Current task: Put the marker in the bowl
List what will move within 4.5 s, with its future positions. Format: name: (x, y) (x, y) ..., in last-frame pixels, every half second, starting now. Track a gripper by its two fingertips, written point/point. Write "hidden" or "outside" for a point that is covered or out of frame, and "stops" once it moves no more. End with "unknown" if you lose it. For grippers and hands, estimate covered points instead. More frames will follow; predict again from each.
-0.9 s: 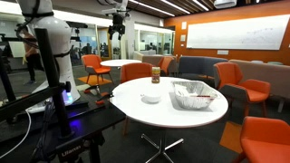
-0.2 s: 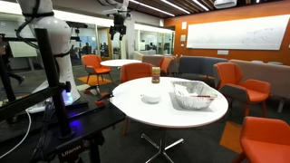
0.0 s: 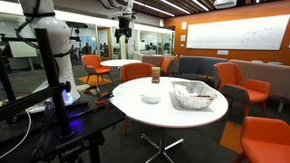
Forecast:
red marker: (146, 93) (146, 93) (146, 93) (146, 93) (146, 93) (146, 91) (146, 82) (149, 85) (153, 89) (155, 91)
gripper: (126, 43)/(118, 43) (147, 61)/(137, 61) (151, 77)/(141, 76) (152, 85)/(143, 83) (151, 91)/(144, 89) (149, 92)/(147, 91) (149, 81)/(147, 80) (156, 80)/(154, 80) (157, 84)/(155, 84) (154, 83)/(147, 81)

